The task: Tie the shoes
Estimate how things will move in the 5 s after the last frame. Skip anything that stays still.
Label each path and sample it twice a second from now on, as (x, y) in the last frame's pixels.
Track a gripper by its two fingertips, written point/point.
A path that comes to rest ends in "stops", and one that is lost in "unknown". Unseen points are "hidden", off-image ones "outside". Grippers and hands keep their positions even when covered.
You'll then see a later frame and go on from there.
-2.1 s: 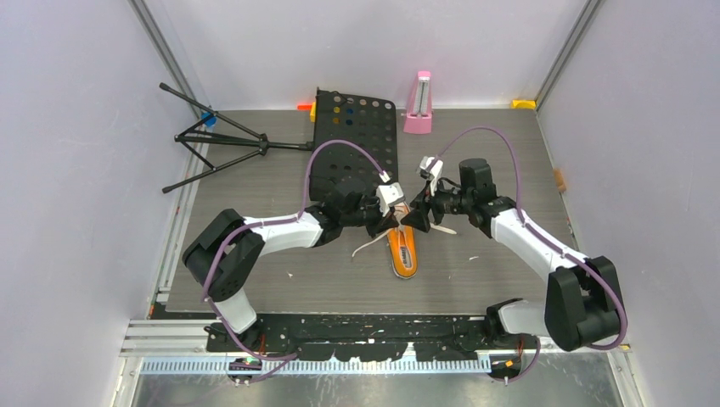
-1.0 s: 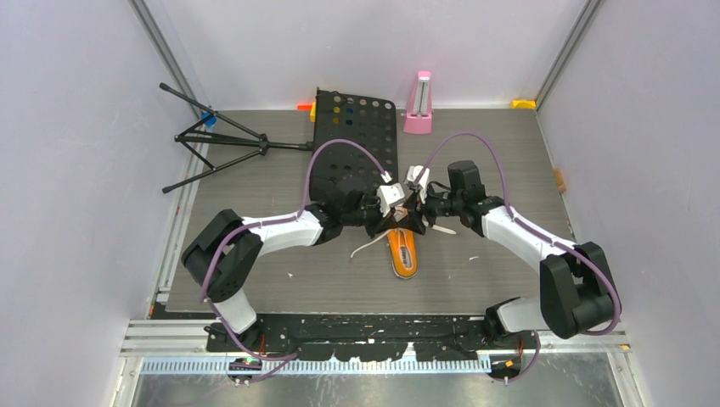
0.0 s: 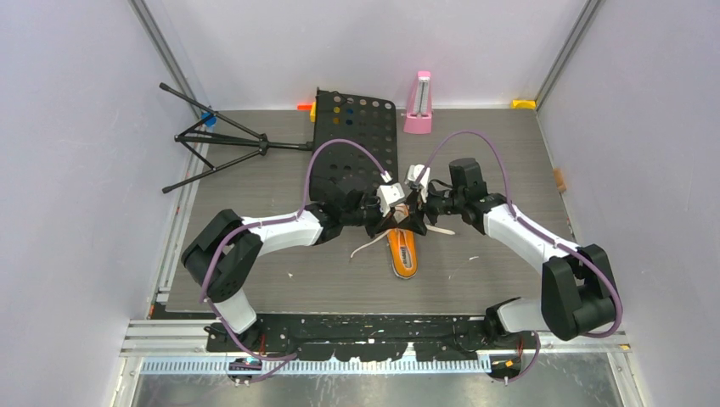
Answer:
robot's left gripper: (397, 224)/(398, 225) (398, 224)/(398, 224) (397, 223)/(397, 224) (385, 216)/(390, 222) (394, 228)/(395, 229) (397, 227)/(398, 228) (397, 225)/(398, 226) stops
robot's right gripper: (398, 225)/(403, 203) (396, 223)/(398, 209) (397, 218)/(397, 218) (399, 219)/(399, 219) (397, 217)/(397, 217) stops

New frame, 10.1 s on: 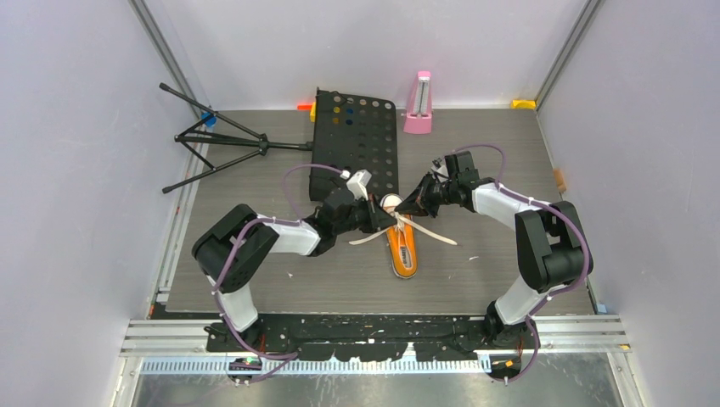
robot's left gripper: (396, 220)/(396, 220) (400, 220)/(400, 220) (399, 221)/(399, 221) (401, 220)/(401, 220) (401, 220)/(402, 220) (400, 219)/(400, 219) (397, 218)/(398, 218) (397, 218)/(398, 218) (399, 218)/(399, 217) (387, 215)/(388, 215) (361, 216)/(362, 216)

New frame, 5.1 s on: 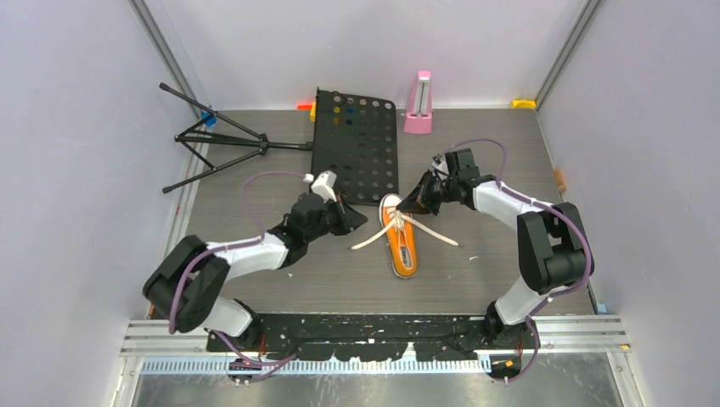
robot's left gripper: (366, 218)/(367, 218) (404, 220)/(404, 220) (395, 218)/(395, 218) (395, 220)/(396, 220) (399, 219)/(399, 219) (401, 217)/(404, 217) (403, 216)/(406, 216) (404, 216)/(407, 215) (405, 216)/(407, 215) (405, 217)/(405, 217) (403, 221)/(403, 221)

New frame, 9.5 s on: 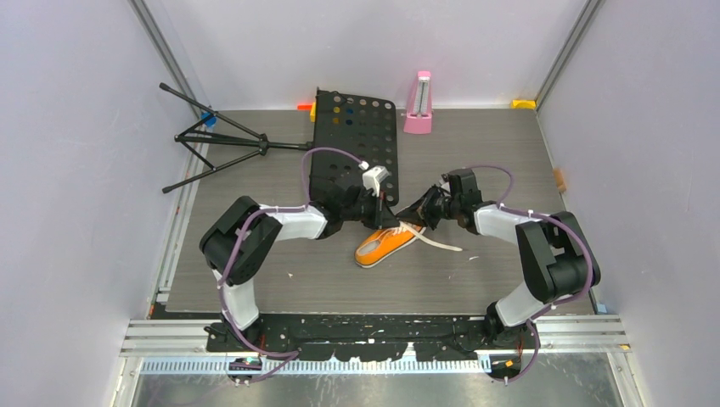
robot's left gripper: (399, 223)/(399, 224) (393, 222)/(394, 222) (381, 230)/(381, 230) (385, 228)/(385, 228) (393, 218)/(393, 218) (395, 223)/(395, 223) (399, 225)/(401, 226) (398, 226)/(402, 227) (399, 225)/(402, 226) (398, 222)/(398, 223) (390, 221)/(390, 221)

